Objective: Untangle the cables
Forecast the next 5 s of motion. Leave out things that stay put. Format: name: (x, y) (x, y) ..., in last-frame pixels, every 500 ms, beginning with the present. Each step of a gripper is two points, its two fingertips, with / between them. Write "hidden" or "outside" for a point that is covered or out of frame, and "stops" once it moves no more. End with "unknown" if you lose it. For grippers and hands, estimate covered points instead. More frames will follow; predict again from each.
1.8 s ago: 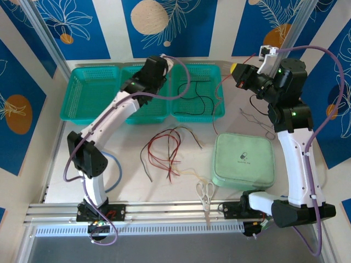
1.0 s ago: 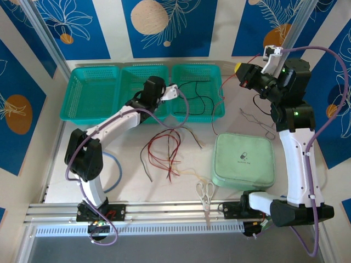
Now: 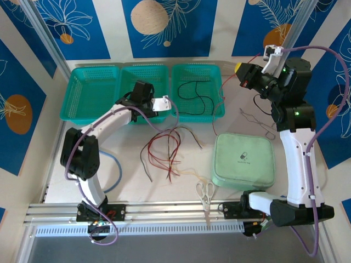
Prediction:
red cable: (223, 91) (223, 91) (219, 91) (213, 92) (207, 86) (209, 85) (210, 85) (211, 83) (211, 84) (206, 94) (157, 80)
robot's left gripper: (156, 106)/(156, 106) (157, 111)/(157, 111) (156, 98)/(158, 108) (163, 72)/(174, 88) (202, 85)/(211, 102) (207, 91)/(211, 98) (210, 88)/(213, 93) (214, 91)/(215, 92) (215, 90)/(216, 91) (212, 94)/(212, 94) (155, 66)/(156, 67)
robot's right gripper: (238, 65)/(238, 65) (239, 65)/(239, 65) (238, 65)/(238, 65) (225, 61)/(225, 61) (219, 56)/(219, 56) (222, 52)/(222, 52) (225, 52)/(225, 52) (231, 51)/(231, 51) (231, 53)/(231, 53) (234, 55)/(237, 59) (235, 63)/(240, 70)

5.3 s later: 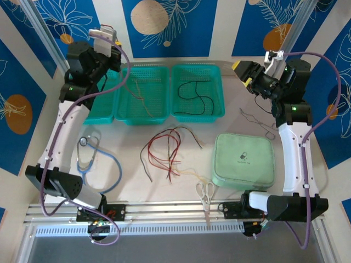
red cable: (121, 68) (111, 80) (102, 92) (95, 96) (97, 97) (102, 98) stops
robot's left gripper: (119, 44)/(119, 44) (90, 46)/(90, 46) (94, 72)/(94, 73) (94, 88)/(94, 88) (99, 96)/(99, 96) (90, 91)/(107, 93) (101, 79)/(121, 84) (127, 113)/(146, 120) (134, 135)/(153, 140) (130, 140)/(150, 145) (129, 141)/(148, 144)
robot's right gripper: (234, 66)/(239, 73) (233, 68)/(238, 76) (229, 70)/(235, 77) (229, 70)/(235, 77) (226, 72)/(232, 79) (222, 73)/(229, 79) (206, 102)/(215, 106) (193, 147)/(201, 146) (191, 170)/(199, 166) (189, 176)/(194, 172) (190, 174)/(190, 173)

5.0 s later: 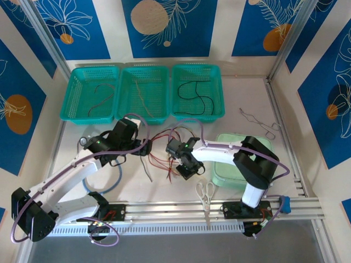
long yellow cable: (183, 155) (183, 155) (183, 155) (181, 153) (180, 146) (179, 134) (177, 126) (175, 118) (177, 113) (179, 108) (179, 106)
black cable: (177, 144) (177, 144) (177, 144) (177, 143) (177, 143) (179, 140) (177, 135) (175, 130) (176, 124) (177, 118) (178, 115)
robot's left gripper: (129, 141)/(148, 145) (129, 141)/(147, 144) (129, 141)/(148, 145) (128, 140)/(147, 144) (128, 137)/(147, 140) (131, 135)/(150, 137) (141, 124)/(159, 131) (162, 100)/(177, 111) (172, 87)/(184, 99) (179, 92)/(185, 98) (181, 94)/(182, 94)
robot's right gripper: (190, 174)/(190, 173) (188, 172)/(192, 168) (188, 174)/(192, 171) (192, 173)/(192, 173) (186, 151)/(186, 151) (188, 125)/(188, 125) (191, 105)/(191, 105) (187, 103)/(187, 103) (190, 96)/(190, 96) (190, 92)/(190, 92) (201, 83)/(211, 78)

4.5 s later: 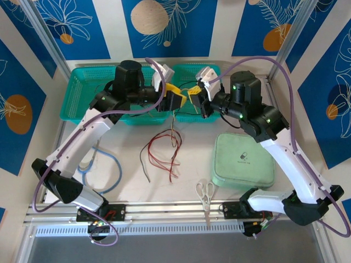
long yellow cable: (179, 108) (179, 106) (179, 103) (178, 101) (173, 98) (157, 90) (134, 105) (123, 105) (116, 102) (111, 100) (113, 99)
black cable: (177, 118) (178, 115) (180, 112) (181, 111) (185, 108) (204, 93) (254, 86) (247, 81) (225, 75) (205, 76) (196, 101)
robot's left gripper: (180, 92)/(185, 98) (181, 94)/(182, 94) (180, 93)/(180, 93) (180, 93)/(180, 93) (170, 88)/(170, 88) (139, 84)/(139, 84) (106, 91)/(106, 91) (100, 89)/(100, 89) (100, 89)/(100, 89) (101, 87)/(101, 87) (105, 85)/(105, 85)
robot's right gripper: (190, 92)/(190, 92) (202, 83)/(212, 78) (200, 99)/(207, 100) (180, 103)/(183, 104) (189, 102)/(189, 102) (233, 81)/(233, 81) (272, 76)/(272, 76) (273, 70)/(273, 70) (236, 44)/(236, 44) (221, 50)/(221, 50) (200, 89)/(200, 89)

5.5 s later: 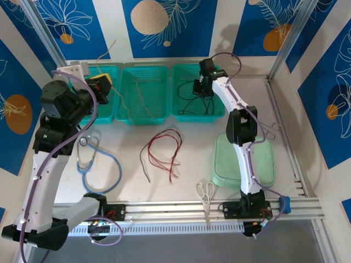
long yellow cable: (114, 88) (118, 72) (125, 47) (129, 59) (134, 89) (138, 103) (140, 107) stops
robot's left gripper: (107, 75)/(107, 75) (109, 54)/(109, 54) (111, 19)/(111, 19) (121, 20)/(121, 20) (135, 80)/(136, 80) (145, 96)/(145, 96) (145, 105)/(145, 105) (137, 98)/(149, 98) (130, 89)/(144, 88) (136, 141)/(149, 140) (128, 153)/(141, 150)
robot's right gripper: (197, 93)/(199, 94) (199, 92)/(207, 94) (201, 77)/(212, 80) (207, 86)/(218, 89) (207, 94)/(217, 96) (207, 95)/(218, 97) (207, 96)/(218, 99) (208, 100)/(219, 102) (194, 127)/(205, 127) (177, 154)/(185, 152) (169, 166)/(173, 163)

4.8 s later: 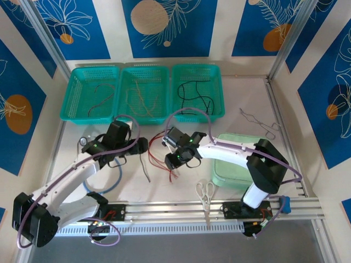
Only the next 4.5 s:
red cable: (165, 150) (165, 150) (165, 150) (167, 140) (171, 126) (172, 121) (167, 123) (169, 121) (166, 122) (162, 114)
black cable: (154, 146) (154, 146) (154, 146) (157, 148) (158, 136) (160, 134) (157, 138) (160, 137) stops
robot's left gripper: (132, 146)/(145, 144) (121, 156)/(133, 152) (119, 159)/(131, 154) (122, 155)/(134, 150) (131, 146)/(141, 143) (138, 112)/(147, 116) (161, 107)/(167, 114) (165, 103)/(172, 114) (164, 102)/(169, 112) (167, 102)/(168, 102)
robot's right gripper: (171, 164)/(176, 161) (164, 170)/(167, 167) (164, 168)/(165, 168) (165, 140)/(165, 140) (174, 120)/(174, 120) (174, 114)/(174, 114) (171, 113)/(172, 113) (172, 112)/(172, 112) (173, 115)/(173, 115) (175, 116)/(183, 105)

